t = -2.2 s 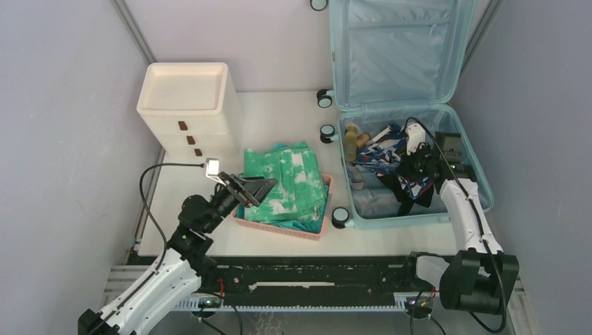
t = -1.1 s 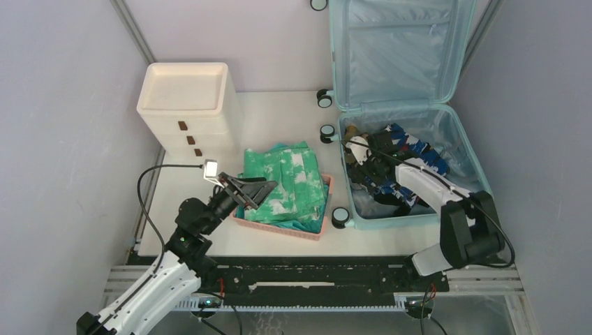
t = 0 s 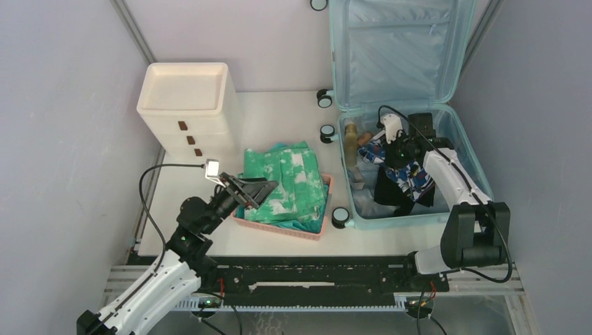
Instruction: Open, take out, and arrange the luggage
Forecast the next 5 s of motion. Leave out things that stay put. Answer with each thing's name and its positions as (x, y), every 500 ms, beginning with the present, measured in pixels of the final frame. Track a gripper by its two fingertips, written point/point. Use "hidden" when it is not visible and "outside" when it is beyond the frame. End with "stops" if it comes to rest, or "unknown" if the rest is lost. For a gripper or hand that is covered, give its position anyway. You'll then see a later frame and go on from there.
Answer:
blue patterned shorts: (397, 162) (412, 156) (407, 144) (376, 149) (345, 154) (323, 166) (309, 176) (300, 181) stops
robot's left gripper: (267, 179)/(277, 181) (282, 183)/(293, 185) (279, 178)/(292, 180) (236, 176)/(258, 174) (234, 192)/(255, 187) (245, 204)/(259, 199) (247, 205)/(261, 200) (226, 200)/(244, 194) (254, 193)/(266, 189) (267, 192)/(275, 188) (279, 189)/(279, 189)
robot's right gripper: (388, 163)/(390, 162) (401, 151)/(402, 150) (401, 135)/(402, 135) (370, 131)/(371, 131) (330, 140)/(331, 140) (305, 148)/(307, 148) (277, 163)/(279, 163) (270, 165)/(272, 165) (272, 168)/(274, 167) (274, 164)/(276, 164) (277, 163)/(279, 162)

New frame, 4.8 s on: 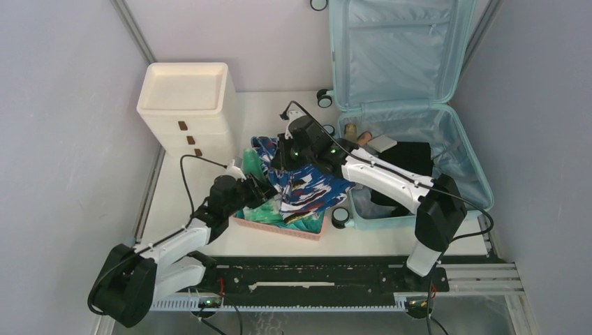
blue patterned shorts: (302, 181) (302, 176) (292, 184) (283, 189) (279, 189) (278, 187) (276, 189) (274, 199) (270, 200) (272, 201) (274, 197)
green tie-dye garment: (283, 185) (282, 185) (282, 185) (279, 187) (276, 188) stops
pink basket: (284, 200) (284, 200) (284, 200) (280, 202) (276, 204) stops
robot's left gripper: (275, 191)/(279, 189) (275, 178)/(275, 178) (265, 188)/(265, 188) (256, 198)/(256, 198) (252, 203)/(252, 203) (251, 202)/(251, 202) (246, 196)/(246, 196) (234, 199)/(239, 198) (211, 185)/(221, 183) (248, 199)/(249, 198) (250, 195)/(256, 192)
robot's right gripper: (274, 164)/(276, 163) (280, 153)/(282, 153) (265, 167)/(267, 166) (248, 181)/(258, 177) (281, 161)/(291, 145) (311, 183)/(322, 174) (315, 182)/(315, 182) (315, 211)/(318, 210) (324, 199)/(326, 190) (298, 210)/(300, 207) (312, 192)/(314, 185)

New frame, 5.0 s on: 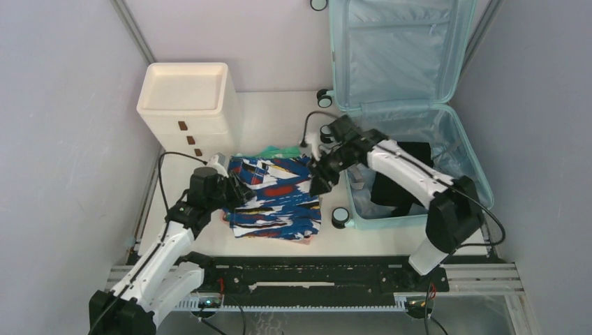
black garment: (402, 177) (402, 177) (402, 177) (402, 179) (404, 179) (387, 180) (383, 180) (382, 181) (379, 181) (372, 178) (362, 163)
robot's left gripper: (250, 195)/(255, 193) (259, 179)/(268, 179) (272, 183)/(283, 186) (271, 183)/(281, 186) (274, 183)/(284, 185) (283, 186)/(292, 188) (305, 179)/(317, 184) (360, 167)/(377, 173) (374, 172)/(379, 174) (372, 164)/(372, 164) (362, 137)/(362, 137)
robot's right gripper: (310, 194)/(313, 187) (371, 158)/(382, 148) (366, 172)/(383, 167) (372, 175)/(389, 169) (385, 171)/(385, 171) (377, 157)/(377, 157) (370, 162)/(370, 162) (374, 160)/(374, 160) (376, 158)/(376, 158) (382, 154)/(395, 146) (384, 158)/(397, 141)

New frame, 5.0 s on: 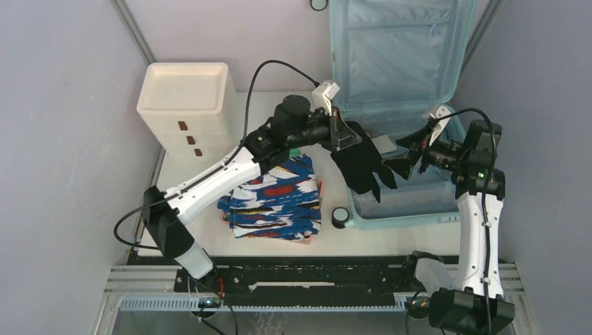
black garment: (362, 162) (335, 171) (315, 180) (294, 189) (281, 194) stops
robot's left gripper: (360, 138)/(360, 138) (315, 156)/(315, 156) (263, 197)/(263, 197) (235, 207)/(244, 202) (250, 187)/(254, 186) (266, 193)/(268, 192) (221, 166)/(241, 162) (236, 189)/(255, 188) (248, 194)/(256, 193) (252, 193)/(252, 193) (251, 190)/(251, 190)
robot's right gripper: (383, 159)/(396, 142) (384, 161)/(396, 143) (382, 165)/(393, 150) (377, 169)/(388, 153) (371, 172)/(383, 154) (370, 171)/(382, 153) (369, 172)/(381, 153) (319, 173)/(321, 150) (300, 172)/(307, 161) (301, 169)/(301, 169) (301, 174)/(304, 171)

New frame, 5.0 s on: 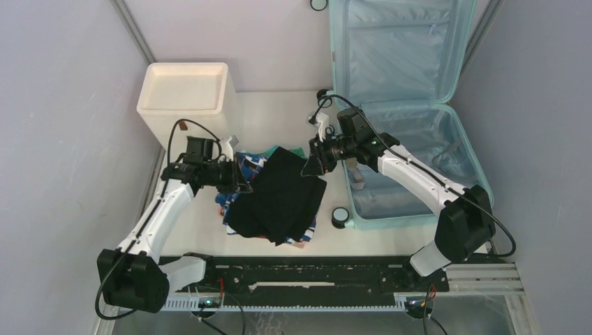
black garment: (278, 196) (278, 196) (278, 196) (278, 195) (274, 187) stops
robot's left gripper: (251, 190)/(251, 190) (235, 188)/(249, 187) (244, 182)/(260, 183) (253, 189)/(253, 189) (250, 171)/(250, 171) (259, 160)/(259, 160) (224, 141)/(242, 141) (182, 146)/(197, 138) (176, 131)/(190, 127) (182, 127)/(187, 126) (183, 126)/(183, 126)
robot's right gripper: (301, 174)/(304, 171) (304, 178)/(314, 167) (307, 180)/(315, 169) (308, 180)/(308, 180) (308, 177)/(308, 177) (304, 200)/(304, 200) (319, 186)/(330, 173) (341, 176)/(344, 160) (346, 180)/(349, 164) stops

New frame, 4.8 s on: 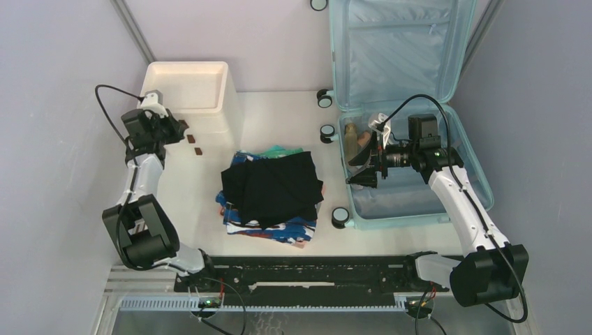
cream drawer with brown handle: (188, 104) (186, 108) (186, 109) (186, 109) (187, 108) (187, 107) (185, 112) (184, 120) stops
robot's left gripper: (185, 126)/(185, 126) (180, 132)/(180, 132) (176, 152)/(192, 148) (176, 140)/(188, 136) (181, 131)/(185, 130) (183, 131)/(183, 131) (181, 135)/(181, 135) (181, 150)/(181, 150) (168, 162)/(186, 153) (198, 156)/(211, 150) (191, 141)/(203, 133)
robot's right gripper: (347, 179)/(350, 163) (347, 179)/(350, 163) (347, 180)/(349, 164) (347, 180)/(349, 164) (347, 180)/(349, 164) (347, 180)/(349, 164) (347, 180)/(349, 164) (346, 181)/(348, 165) (349, 180)/(352, 162) (363, 159)/(374, 149) (348, 143)/(360, 145)

